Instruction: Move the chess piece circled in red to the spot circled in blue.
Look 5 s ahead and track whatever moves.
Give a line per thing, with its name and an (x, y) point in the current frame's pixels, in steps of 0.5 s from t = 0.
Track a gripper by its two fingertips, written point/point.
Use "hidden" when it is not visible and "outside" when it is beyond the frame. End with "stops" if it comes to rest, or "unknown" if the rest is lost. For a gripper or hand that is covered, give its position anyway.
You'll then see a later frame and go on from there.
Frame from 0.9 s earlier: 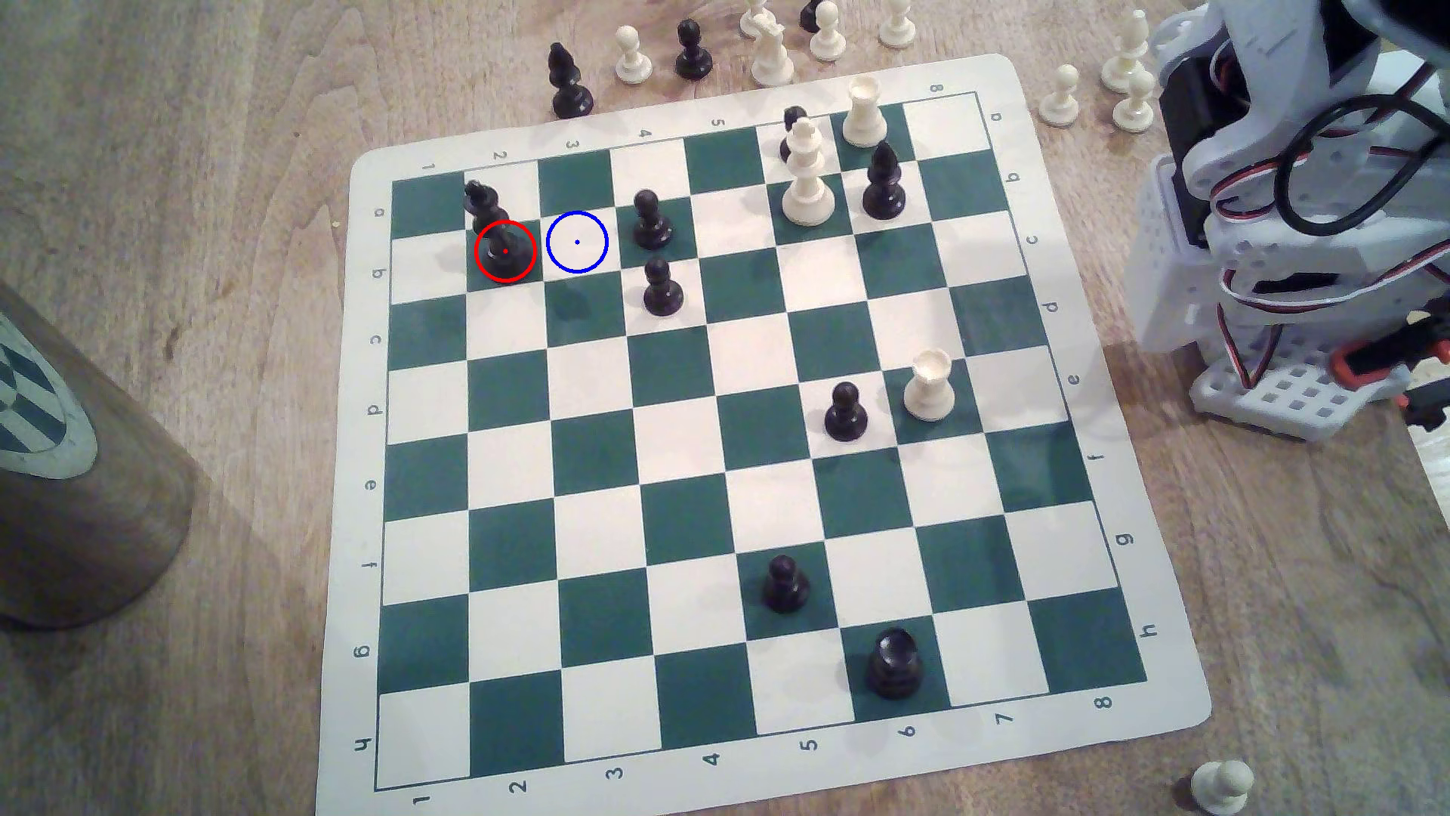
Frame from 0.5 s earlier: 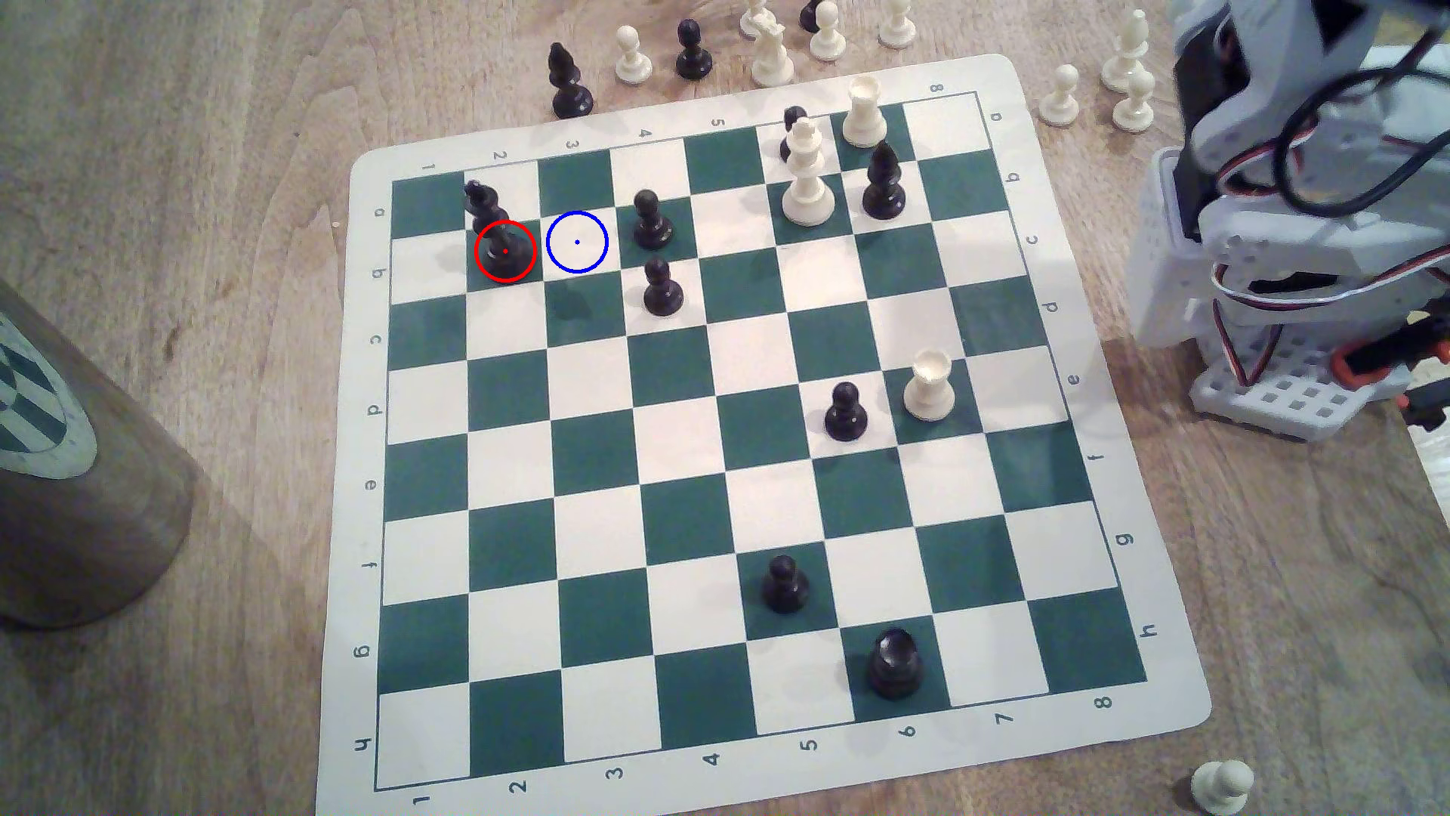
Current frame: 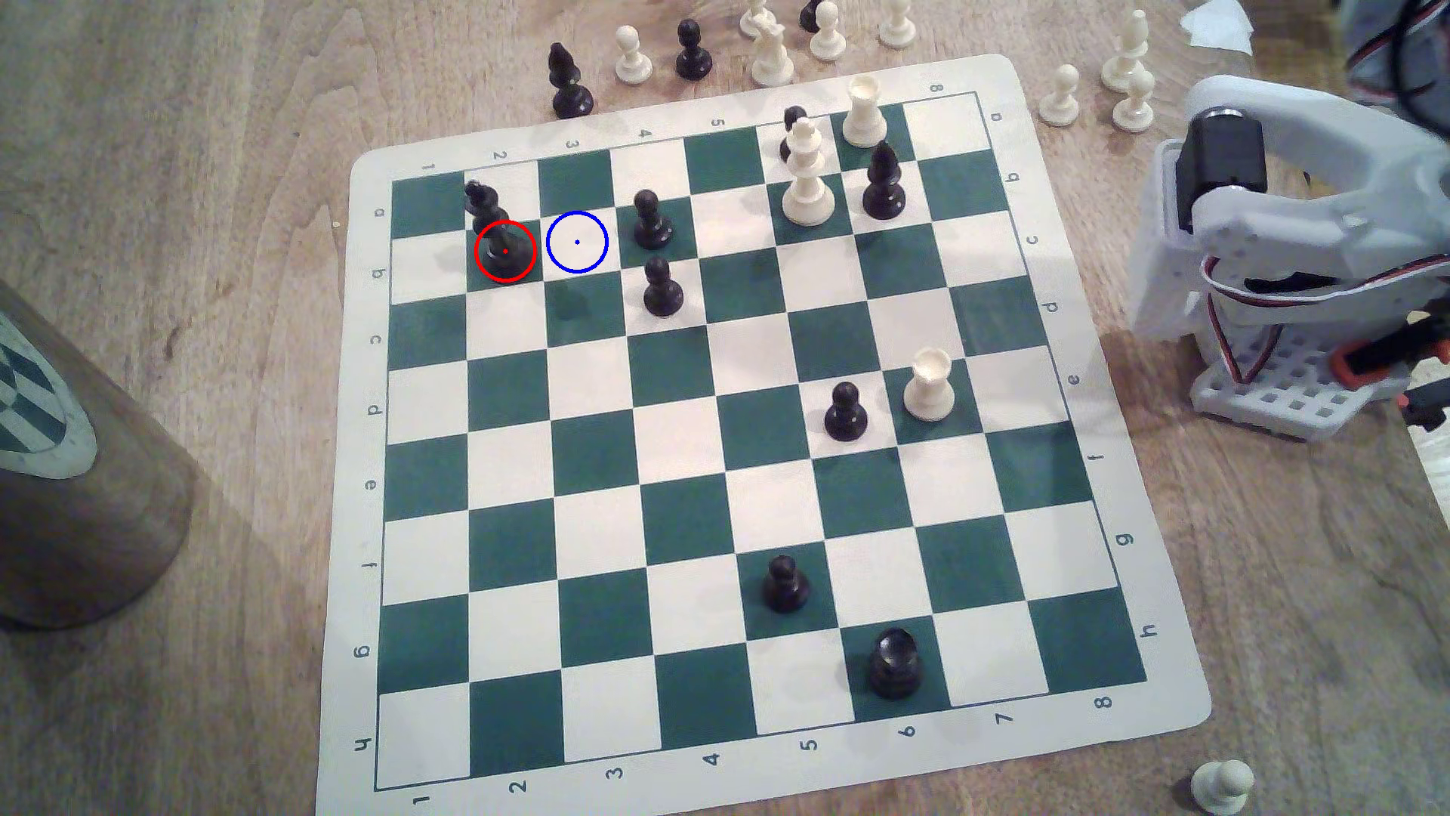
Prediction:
white robot gripper: outside outside outside (496, 113)/(521, 109) (469, 186)/(503, 176) (446, 224)/(499, 204) (453, 236)/(509, 212) (448, 240)/(507, 214) (444, 247)/(505, 218) (467, 229)/(503, 215) (460, 195)/(496, 184)

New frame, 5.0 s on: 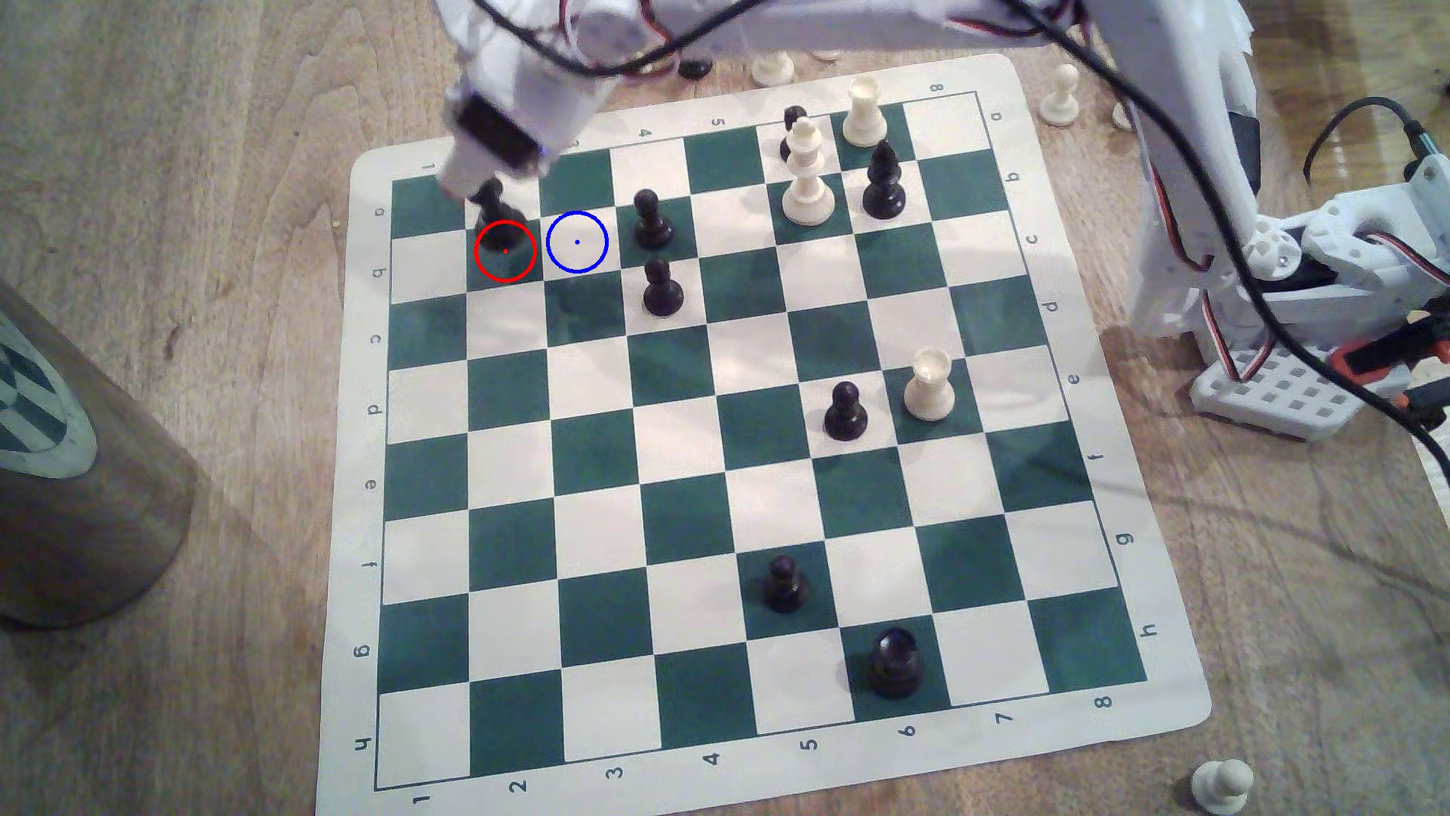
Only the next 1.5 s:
black chess king: (492, 204) (531, 203) (560, 206) (566, 213)
white robot gripper: (460, 195)/(496, 184) (500, 194)/(537, 182) (528, 198)/(566, 186) (535, 206)/(573, 193)

